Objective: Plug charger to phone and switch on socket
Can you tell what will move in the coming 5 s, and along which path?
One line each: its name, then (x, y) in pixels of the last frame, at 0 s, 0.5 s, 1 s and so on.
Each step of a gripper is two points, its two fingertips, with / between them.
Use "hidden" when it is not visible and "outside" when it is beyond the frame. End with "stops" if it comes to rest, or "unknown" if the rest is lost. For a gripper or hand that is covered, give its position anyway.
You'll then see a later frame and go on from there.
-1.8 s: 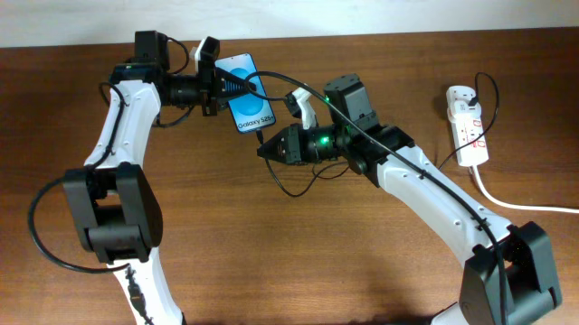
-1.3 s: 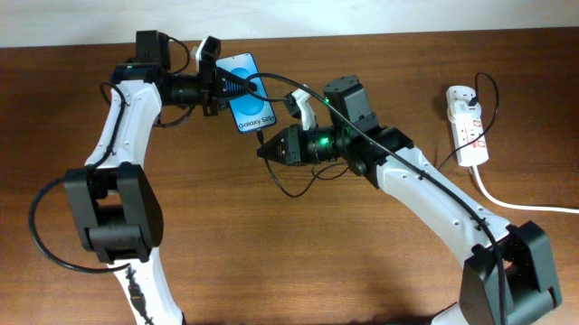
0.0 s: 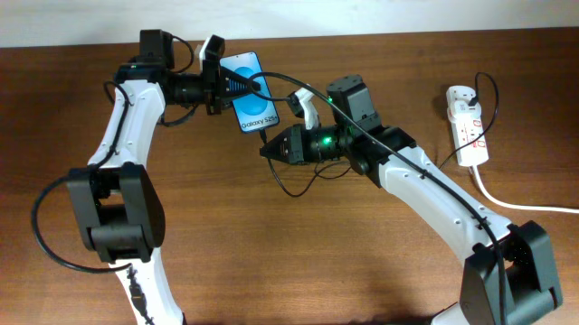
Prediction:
blue-screen smartphone: (250, 92) (257, 95) (251, 96) (250, 119) (257, 143) (261, 153) (260, 157) (258, 159) (256, 160) (254, 161) (251, 161)
black charging cable: (364, 166) (366, 165) (368, 165) (371, 178) (374, 187) stops
robot's left gripper: (260, 89)/(260, 88) (260, 89)/(261, 88) (260, 90)/(260, 89) (256, 113)/(256, 112) (270, 148)/(271, 148) (268, 150)/(269, 149) (268, 157)/(269, 157) (262, 160)/(263, 159) (258, 161)/(265, 159) (247, 166)/(260, 162) (234, 161)/(249, 158)
robot's right gripper: (263, 150)/(263, 150) (262, 148)/(264, 148) (267, 139)/(273, 139) (305, 122)/(314, 125) (309, 128)/(319, 131) stops

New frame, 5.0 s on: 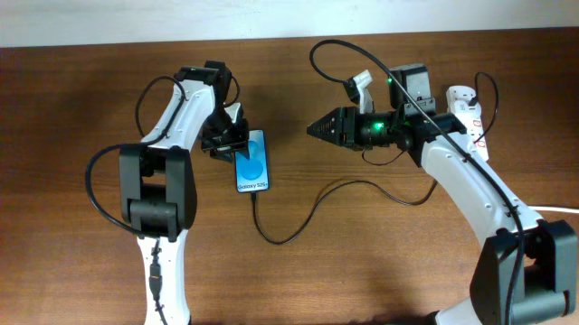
robot's left gripper: (234, 161)/(249, 158) (221, 131)/(237, 129) (192, 95)/(217, 92) (174, 97)/(225, 91) stops
robot's right gripper: (309, 130)/(320, 134) (309, 135)/(321, 138) (331, 134)/(352, 134) (449, 121)/(479, 133) (541, 122)/(569, 148) (524, 113)/(546, 136) (506, 116)/(531, 135) (498, 119)/(526, 133) (483, 121)/(511, 134) (484, 119)/(512, 131) (478, 120)/(507, 132)

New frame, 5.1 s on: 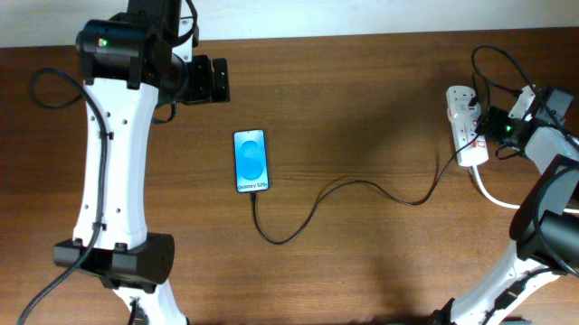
robot's right gripper: (478, 120)/(506, 132) (477, 120)/(505, 132) (476, 120)/(504, 132) (475, 122)/(503, 134) (473, 123)/(500, 136) (478, 121)/(512, 139) (516, 76)/(555, 96) (488, 46)/(538, 60) (444, 112)/(497, 118) (441, 118)/(494, 125) (428, 100)/(486, 92)

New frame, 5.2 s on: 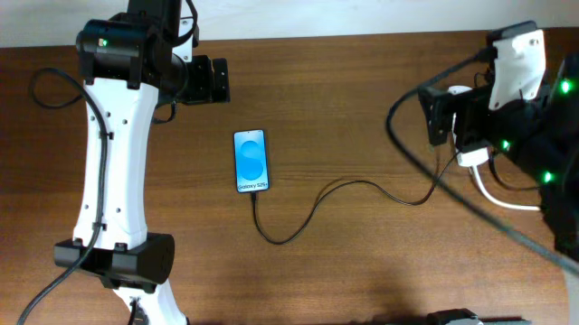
robot's left gripper: (174, 98)/(225, 91) (174, 98)/(225, 92) (174, 98)/(225, 92) (174, 98)/(225, 92) (174, 98)/(225, 92) (174, 98)/(225, 92) (174, 98)/(225, 92) (189, 95)/(235, 98) (194, 126)/(238, 138) (191, 172)/(236, 191) (170, 190)/(218, 204)
robot's right gripper: (420, 91)/(483, 71) (402, 136)/(458, 116) (398, 189)/(451, 172) (391, 198)/(441, 183) (387, 204)/(434, 190) stops

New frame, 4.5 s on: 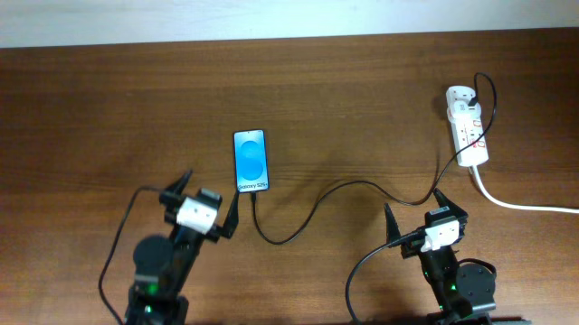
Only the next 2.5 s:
robot's left gripper: (191, 172)/(236, 191) (170, 190)/(218, 204) (156, 197)/(206, 207) stops

